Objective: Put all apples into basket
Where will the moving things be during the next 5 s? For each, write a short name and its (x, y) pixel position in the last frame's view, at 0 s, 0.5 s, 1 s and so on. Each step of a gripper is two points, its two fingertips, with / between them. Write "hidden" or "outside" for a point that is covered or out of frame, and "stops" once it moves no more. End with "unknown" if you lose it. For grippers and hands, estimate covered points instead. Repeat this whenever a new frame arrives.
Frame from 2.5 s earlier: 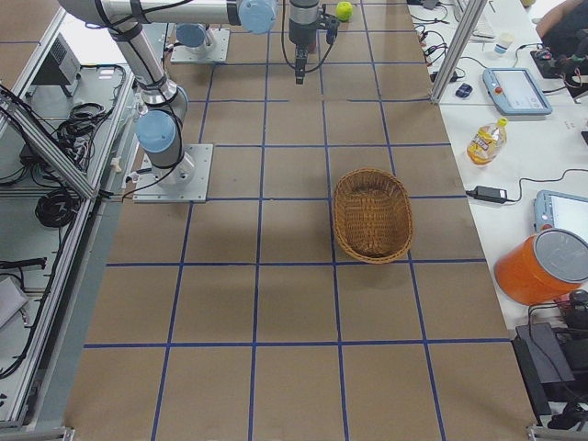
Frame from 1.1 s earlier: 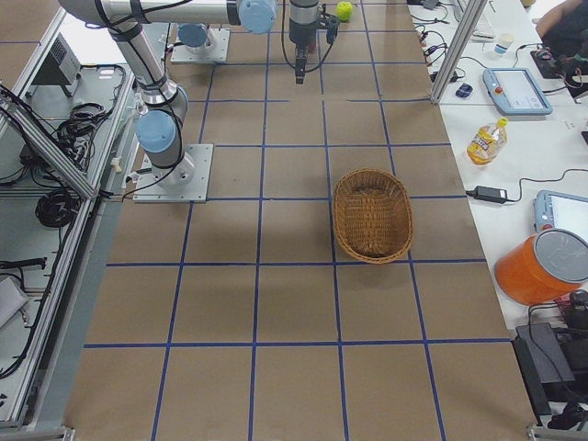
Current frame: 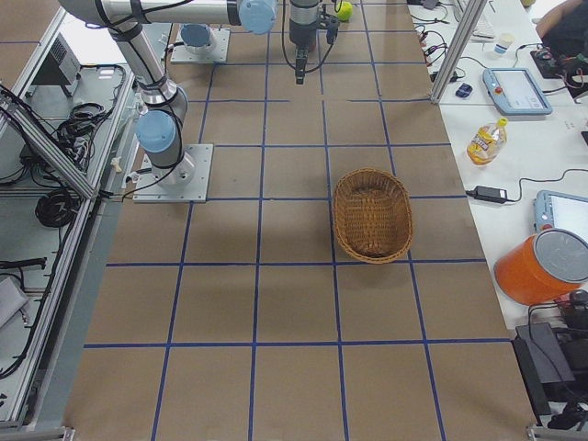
red-yellow apple: (311, 43) (311, 43) (311, 43) (312, 43) (316, 47) (320, 69) (324, 86) (327, 86) stops
robot's left gripper: (309, 23)/(310, 33) (307, 30)/(309, 41) (309, 33)/(310, 44) (310, 37)/(311, 47) (318, 42)/(322, 49) (324, 68)/(329, 75) (324, 83)/(329, 92) (332, 59)/(338, 69) (331, 18)/(335, 29) outside/(326, 10) outside/(320, 1)
robot's right gripper: (301, 65)/(300, 84) (302, 65)/(300, 84) (301, 65)/(300, 84) (301, 65)/(299, 84) (301, 65)/(300, 84) (302, 66)/(300, 85) (301, 75)/(299, 93) (309, 83)/(308, 101) (317, 76)/(315, 93) (324, 59)/(322, 74) (327, 68)/(324, 81)

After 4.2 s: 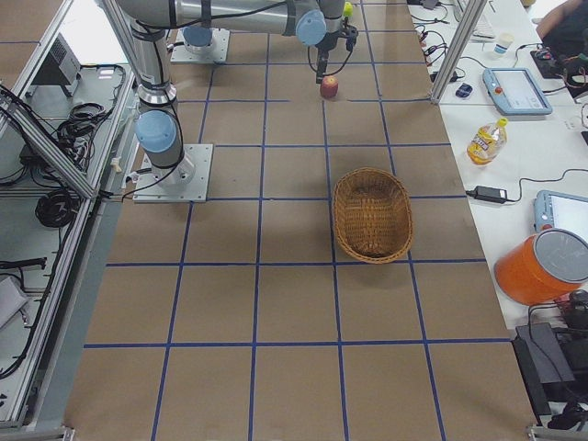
red-yellow apple: (329, 87) (329, 87) (329, 87) (329, 87) (335, 87) (341, 87) (349, 96) (360, 132) (364, 169) (368, 206) (369, 230)
dark red apple: hidden hidden hidden (306, 17) (306, 17) (306, 17) (306, 17) (307, 17) (310, 18) (313, 19) (317, 35)
robot's left gripper: (328, 7)/(331, 18) outside/(322, 4) outside outside outside outside/(317, 0) outside/(317, 3) (310, 8)/(310, 14) (311, 12)/(311, 19) (313, 12)/(314, 18) (324, 34)/(327, 41)
robot's right gripper: (320, 66)/(319, 83) (326, 60)/(324, 74) (327, 72)/(324, 86) (327, 76)/(325, 89) (328, 80)/(325, 94) (336, 79)/(333, 91) (352, 87)/(349, 100) (359, 126)/(360, 141) (363, 171)/(368, 188) (368, 213)/(376, 231) (365, 224)/(372, 242)

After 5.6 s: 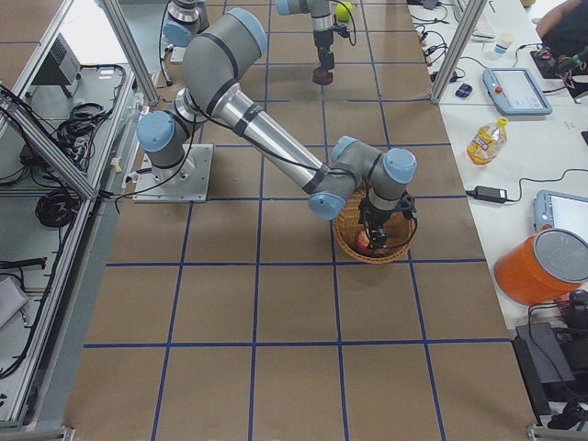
dark red apple: (322, 75) (322, 83) (321, 89) (321, 89) (321, 89) (321, 89) (321, 89) (321, 89) (321, 89) (321, 89) (334, 99)
robot's left gripper: (325, 72)/(331, 78) (330, 73)/(336, 81) (348, 21)/(355, 28) outside/(355, 1) outside/(358, 9) (352, 1)/(352, 13) (346, 6)/(347, 17) (346, 6)/(347, 16) outside/(350, 7) (350, 4)/(353, 12) (349, 9)/(352, 16)
robot's right gripper: (361, 225)/(370, 248) (350, 167)/(357, 190) (345, 114)/(350, 135) (334, 62)/(333, 79) (319, 45)/(317, 61) (318, 53)/(316, 67) (320, 62)/(317, 76) (321, 70)/(319, 83) (322, 77)/(320, 90) (322, 85)/(320, 96) (331, 87)/(328, 98)

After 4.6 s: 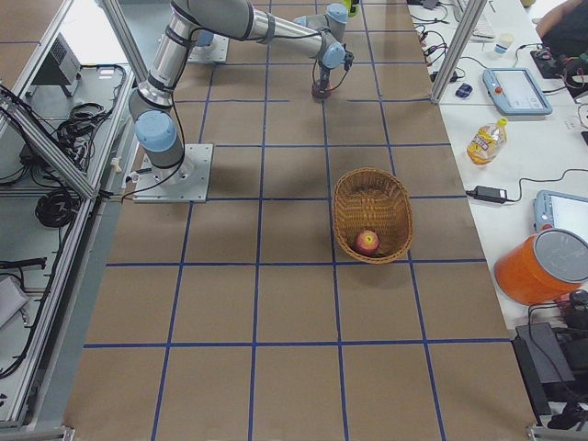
dark red apple: (321, 89) (339, 103) (356, 120) (364, 175) (365, 199) (366, 220) (365, 218) (363, 214) (361, 212) stops
green apple: (349, 8) hidden hidden (339, 71) (338, 80) (337, 89) hidden hidden (337, 89) stops
robot's left gripper: (350, 4)/(353, 12) (349, 11)/(353, 19) (349, 38)/(354, 47) (339, 69)/(345, 79) (336, 83)/(342, 93) (345, 61)/(352, 71) outside outside outside outside outside
robot's right gripper: (322, 86)/(321, 97) (337, 87)/(334, 98) (359, 116)/(356, 130) (363, 168)/(365, 187) (368, 202)/(374, 221) (365, 209)/(371, 229) (360, 180)/(368, 202) (352, 105)/(357, 124) (342, 75)/(342, 92) stops

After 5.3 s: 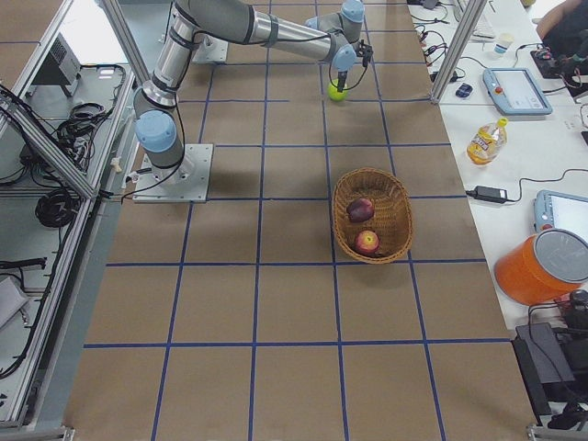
green apple: (337, 89) (339, 86) (340, 83) (343, 79) (350, 106) (356, 146) (355, 171) (355, 180) (356, 186) stops
robot's right gripper: (342, 77)/(339, 92) (340, 83)/(337, 98) (339, 85)/(337, 99) (345, 77)/(342, 91) (358, 94)/(356, 109) (360, 142)/(361, 159) (354, 170)/(357, 188) (357, 176)/(361, 194) (359, 179)/(363, 198) (358, 174)/(363, 194) (345, 134)/(349, 154)

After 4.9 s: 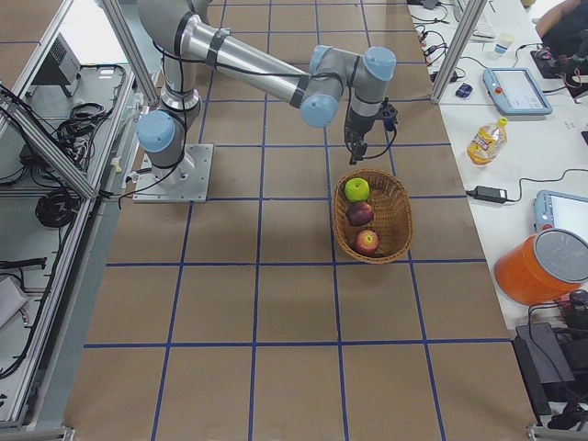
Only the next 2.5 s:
robot's right gripper: (348, 145)/(352, 165) (330, 99)/(332, 118) (303, 79)/(303, 98) (293, 69)/(293, 88) (297, 66)/(294, 84) (296, 64)/(293, 82)

